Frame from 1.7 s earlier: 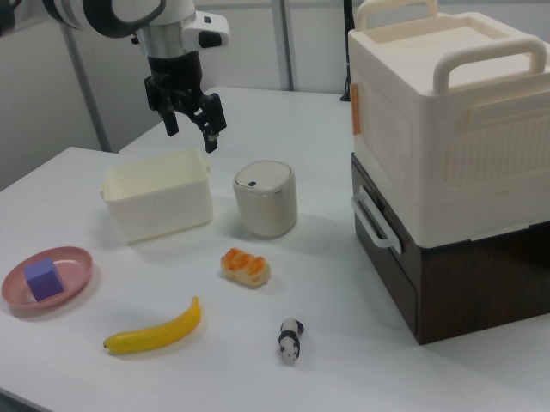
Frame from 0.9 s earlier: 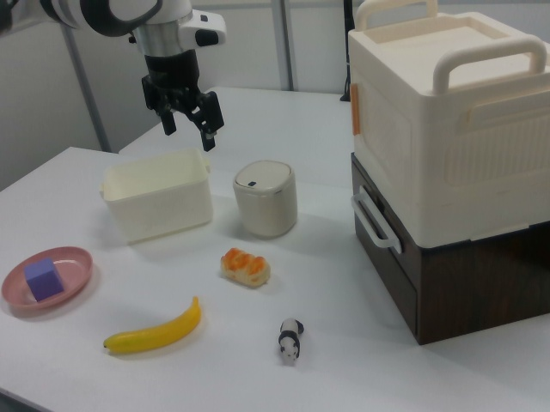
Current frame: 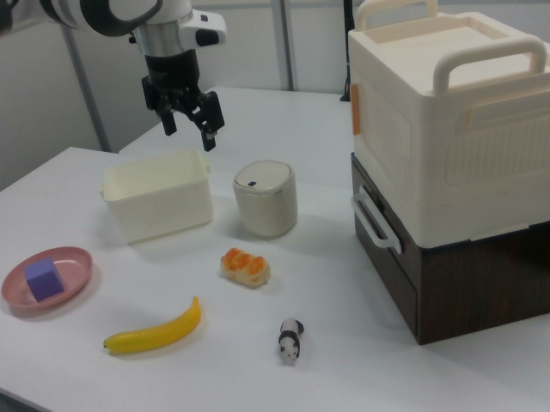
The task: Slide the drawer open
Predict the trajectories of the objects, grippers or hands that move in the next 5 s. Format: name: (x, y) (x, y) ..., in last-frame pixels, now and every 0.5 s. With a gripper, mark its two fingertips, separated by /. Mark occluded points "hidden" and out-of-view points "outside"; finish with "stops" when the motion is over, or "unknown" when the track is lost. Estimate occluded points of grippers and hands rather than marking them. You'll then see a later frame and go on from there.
gripper: (210, 148)/(174, 135) (212, 148)/(173, 136) (237, 152)/(189, 150) (297, 188)/(252, 189) (337, 203)/(293, 208) (378, 229)/(333, 234) (391, 242)/(345, 247) (379, 233)/(336, 239) (379, 233)/(347, 237) (376, 233)/(363, 235) (374, 233)/(362, 234)

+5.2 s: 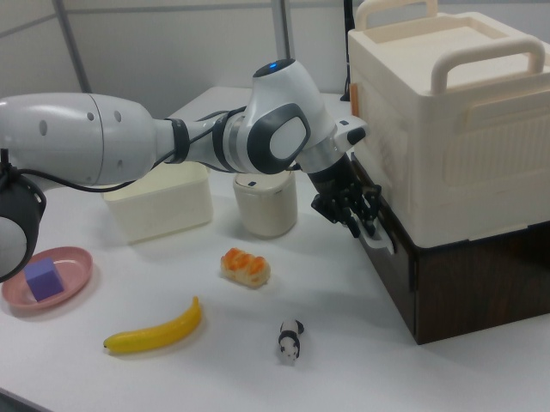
wooden drawer with white handle: (441, 223) (432, 221) (423, 220) (414, 218) (406, 218) (398, 217) (389, 217) (379, 218) (373, 220) (368, 221) (368, 221)
dark wooden cabinet: (459, 245) (456, 244) (453, 243) (450, 242) (449, 242) (448, 241) (446, 241) stops
large cream box with handles: (461, 127) (458, 127) (455, 126) (452, 126) (451, 126) (449, 126) (448, 126) stops
gripper: (372, 233)/(360, 235) (361, 232)/(349, 233) (353, 230)/(341, 231) (340, 228)/(329, 229) (331, 229)/(320, 230) (320, 228)/(310, 229) (309, 228)/(300, 229) (297, 228)/(289, 229) (285, 227)/(278, 228) (291, 214)/(253, 217) (291, 209)/(251, 212)

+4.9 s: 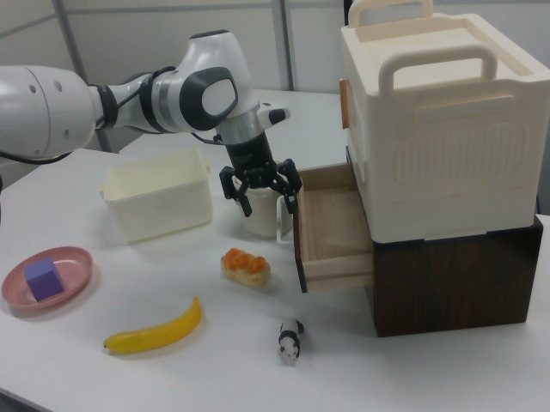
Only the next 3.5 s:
gripper: (292, 212)/(252, 215) (286, 194)/(247, 197) (244, 161)/(204, 156) (227, 151)/(193, 141) (222, 152)/(190, 140) (222, 152)/(191, 139) (218, 151)/(187, 136) (216, 152)/(188, 135)

